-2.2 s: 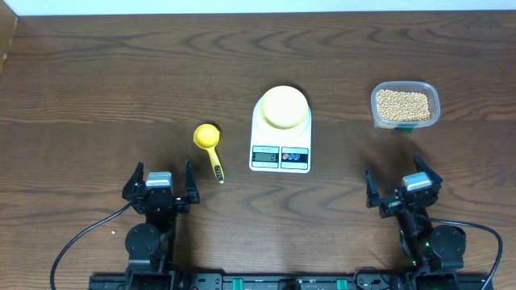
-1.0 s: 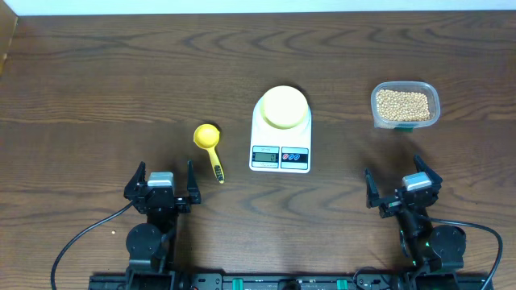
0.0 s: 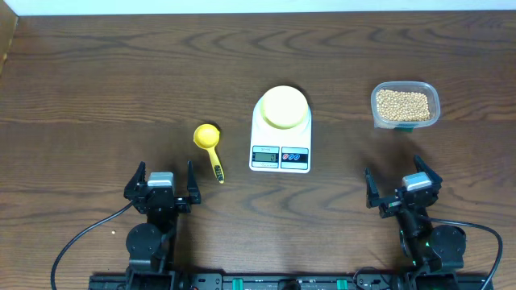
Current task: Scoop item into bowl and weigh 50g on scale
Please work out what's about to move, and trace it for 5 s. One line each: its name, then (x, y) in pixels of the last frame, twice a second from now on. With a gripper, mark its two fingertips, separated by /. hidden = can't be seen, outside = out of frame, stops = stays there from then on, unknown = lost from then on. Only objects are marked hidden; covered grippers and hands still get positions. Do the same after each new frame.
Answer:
robot's left gripper: (145, 163)/(189, 163) (145, 163)/(189, 163) (145, 163)/(189, 163) (145, 163)/(189, 163) (145, 163)/(189, 163) (145, 163)/(189, 163) (145, 163)/(189, 163) (145, 163)/(189, 163) (137, 166)/(182, 163) (148, 160)/(193, 156) (207, 163)/(208, 163)

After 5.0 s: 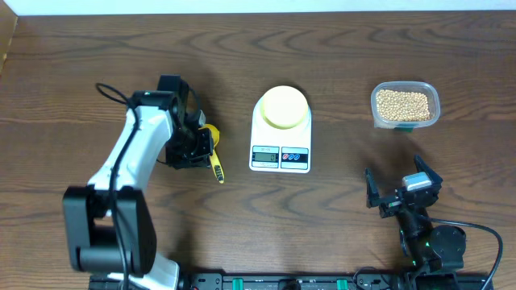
yellow measuring scoop: (210, 147) (210, 147) (210, 147) (210, 147) (211, 147) (207, 137) (199, 118) (196, 110) (198, 110) (204, 109) (211, 107)
robot's left gripper: (207, 163)/(208, 163) (200, 158)/(223, 154) (196, 159)/(225, 156) (205, 153)/(221, 151) (209, 152)/(217, 152) (210, 148)/(214, 147) (196, 125)/(200, 124) (195, 117)/(199, 115) (203, 116)/(206, 113) (228, 110)/(230, 107) (224, 110)/(226, 107)
robot's right gripper: (367, 169)/(411, 157) (367, 169)/(411, 157) (367, 169)/(411, 157) (367, 169)/(411, 157) (367, 169)/(411, 157) (367, 169)/(411, 157) (367, 169)/(411, 157) (367, 169)/(411, 157) (375, 160)/(424, 148) (381, 110)/(436, 90) (292, 79)/(327, 56)

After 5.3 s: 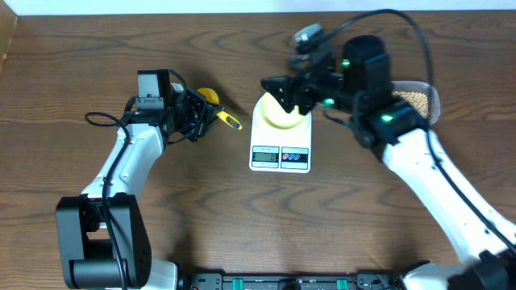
yellow measuring scoop: (214, 106) (221, 106) (226, 106) (231, 107) (236, 110) (236, 110) (245, 108) (283, 105) (365, 99) (413, 101) (411, 104)
robot's left gripper: (220, 111)/(221, 108) (222, 111)/(223, 108) (228, 112)/(229, 108) (232, 113)/(233, 108) (234, 114)/(235, 107) (234, 113)/(235, 106) (232, 114)/(233, 103) (221, 119)/(225, 97) (219, 123)/(224, 92) stops
robot's right gripper: (262, 83)/(279, 69) (226, 114)/(244, 109) (232, 115)/(250, 118) (228, 116)/(240, 118) (235, 116)/(235, 116) (234, 113)/(234, 113) (238, 106)/(238, 106) (266, 69)/(266, 69) (377, 72)/(377, 72) (411, 92)/(411, 92) (410, 96)/(410, 96)

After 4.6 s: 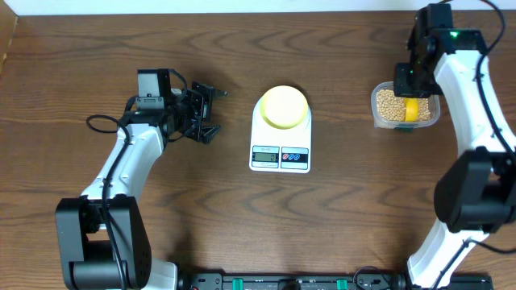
robot's left gripper: (219, 123)/(224, 92) (219, 123)/(224, 92) (219, 123)/(224, 92) (219, 125)/(224, 89) (230, 103)/(244, 86) (234, 150)/(269, 154) (268, 162)/(300, 184) (260, 149)/(288, 174) (268, 156)/(292, 182) (274, 168)/(295, 195) (285, 161)/(298, 194)
robot's right gripper: (409, 92)/(409, 92) (409, 96)/(417, 97) (402, 55)/(443, 58) stops

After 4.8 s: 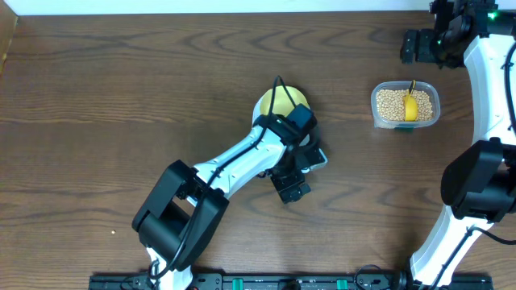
robot's left gripper: (283, 168)/(297, 199) (286, 161)/(297, 194) (284, 152)/(303, 182) (287, 165)/(305, 193) (287, 162)/(305, 190) (287, 160)/(302, 190) (289, 160)/(303, 191) (289, 160)/(303, 190) (287, 151)/(301, 182) (285, 154)/(302, 184) (257, 154)/(288, 176)

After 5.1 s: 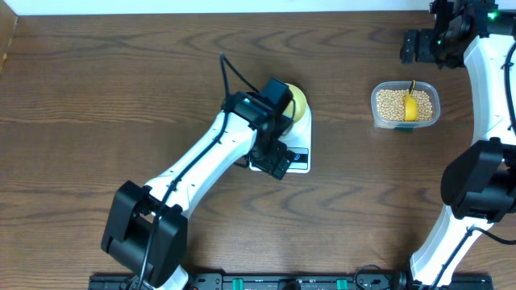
robot's left gripper: (251, 153)/(283, 172) (214, 152)/(251, 160) (202, 153)/(239, 157) (245, 182)/(273, 205) (237, 175)/(265, 199) (282, 162)/(303, 190) (286, 166)/(302, 195) (287, 158)/(303, 187) (289, 163)/(302, 193) stops

